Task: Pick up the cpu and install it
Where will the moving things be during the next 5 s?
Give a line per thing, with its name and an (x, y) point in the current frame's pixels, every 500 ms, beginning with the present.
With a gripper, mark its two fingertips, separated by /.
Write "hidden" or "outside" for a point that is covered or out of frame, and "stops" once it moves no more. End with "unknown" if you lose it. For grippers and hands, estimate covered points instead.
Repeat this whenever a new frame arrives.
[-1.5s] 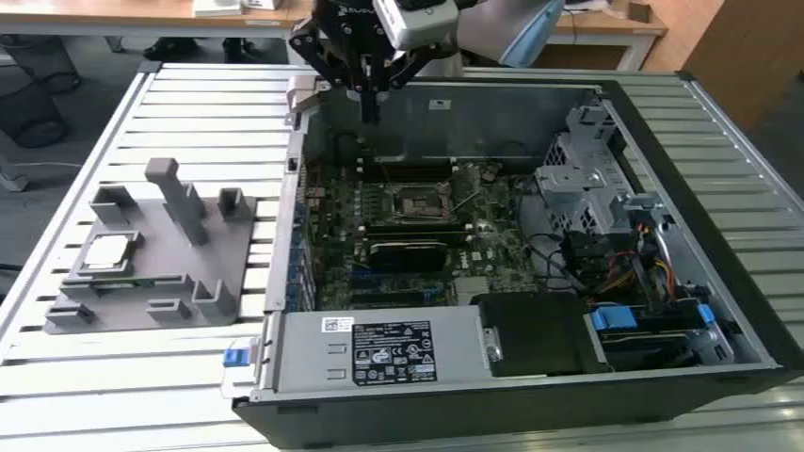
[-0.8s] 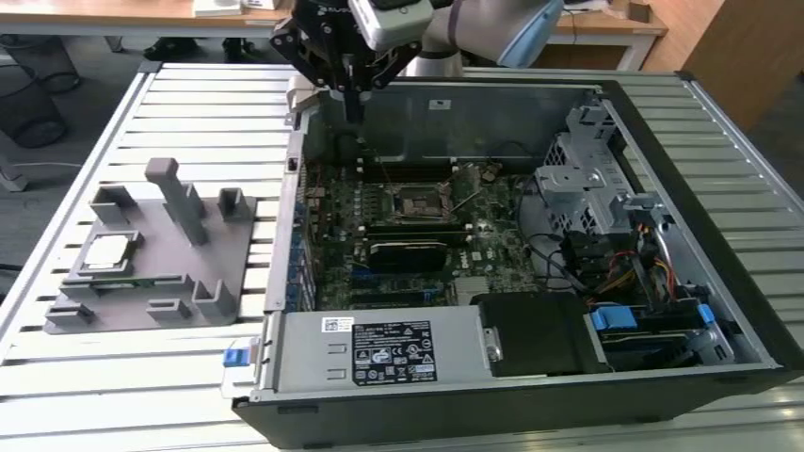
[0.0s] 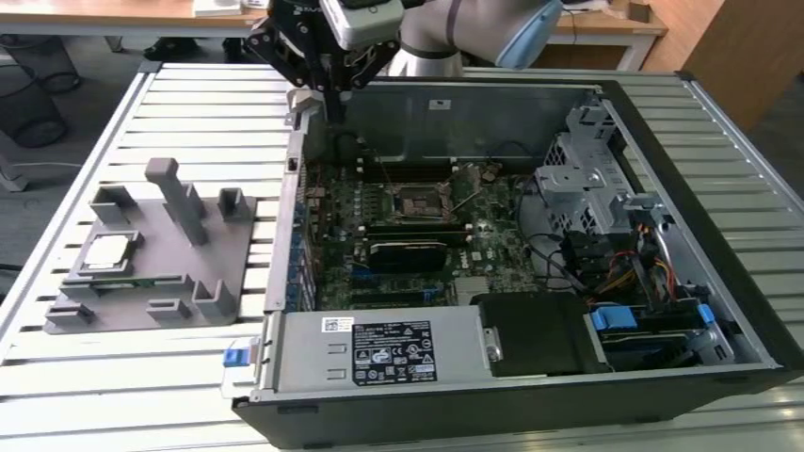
gripper: (338, 138)/(338, 138) (332, 139)/(331, 139) (324, 139)/(324, 139) (320, 139)/(320, 139) (317, 139)/(316, 139) (312, 139)/(311, 139) (307, 140)/(306, 140) (301, 140)/(301, 140) (294, 140)/(294, 140) (286, 140)/(285, 140) (278, 141)/(278, 141)

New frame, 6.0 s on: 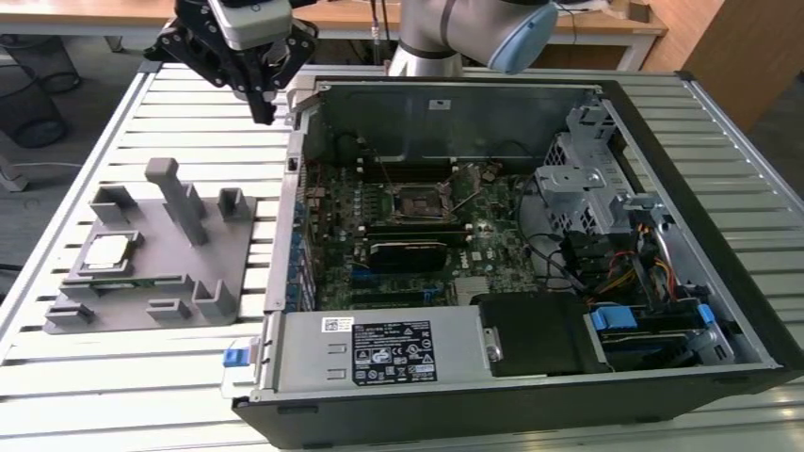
gripper: (269, 141)/(269, 141) (265, 141)/(264, 141) (261, 141)/(260, 141) (256, 142)/(256, 142) (252, 142)/(251, 142) (246, 142)/(245, 142) (239, 142)/(238, 142) (232, 143)/(231, 143) (226, 143)/(225, 143) (219, 143)/(218, 143) (212, 144)/(211, 144)

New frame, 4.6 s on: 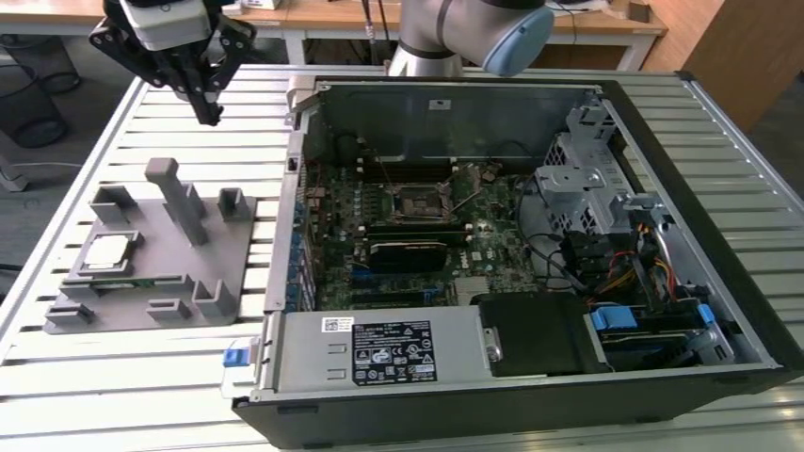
gripper: (218, 143)/(217, 143) (211, 144)/(210, 144) (204, 144)/(203, 144) (197, 144)/(196, 144) (191, 145)/(190, 145) (185, 145)/(184, 145) (179, 145)/(178, 145) (173, 145)/(173, 145) (167, 146)/(166, 146) (160, 146)/(159, 146) (152, 146)/(151, 146)

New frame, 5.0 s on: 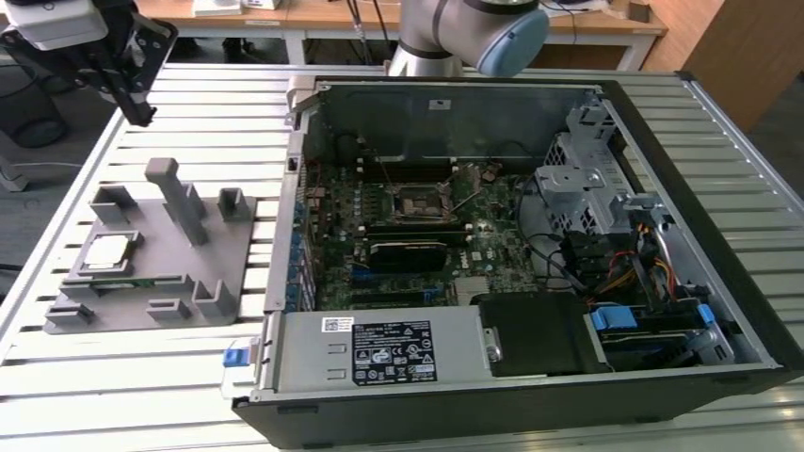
gripper: (152, 146)/(151, 146) (144, 146)/(143, 146) (136, 147)/(136, 147) (127, 148)/(126, 148) (117, 151)/(116, 151) (106, 156)/(106, 156) (97, 161)/(97, 161) (90, 163)/(89, 163) (81, 164)/(81, 164) (71, 165)/(70, 165) (61, 165)/(60, 165)

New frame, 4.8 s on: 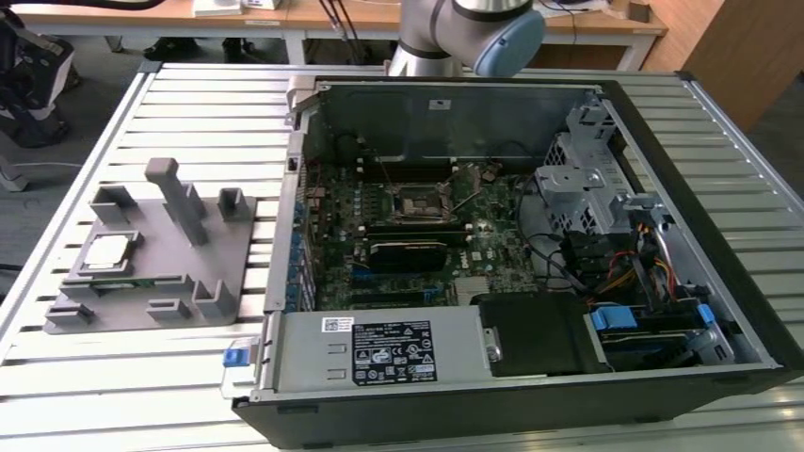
gripper: (65, 165)/(64, 165) (55, 166)/(54, 166) (47, 166)/(46, 166) (40, 167)/(39, 167) (35, 167)/(35, 167) stops

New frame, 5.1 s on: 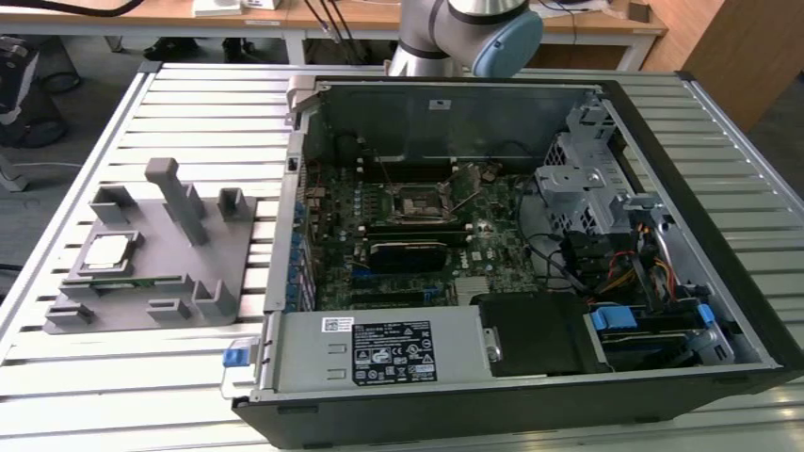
gripper: (33, 170)/(33, 170) (30, 172)/(30, 172) (37, 177)/(22, 177) (53, 181)/(13, 182) (64, 184)/(7, 185) (70, 188)/(7, 190) (73, 192)/(11, 193) (76, 195)/(13, 196) (78, 197)/(16, 199) (80, 200)/(18, 201) (82, 203)/(21, 204)

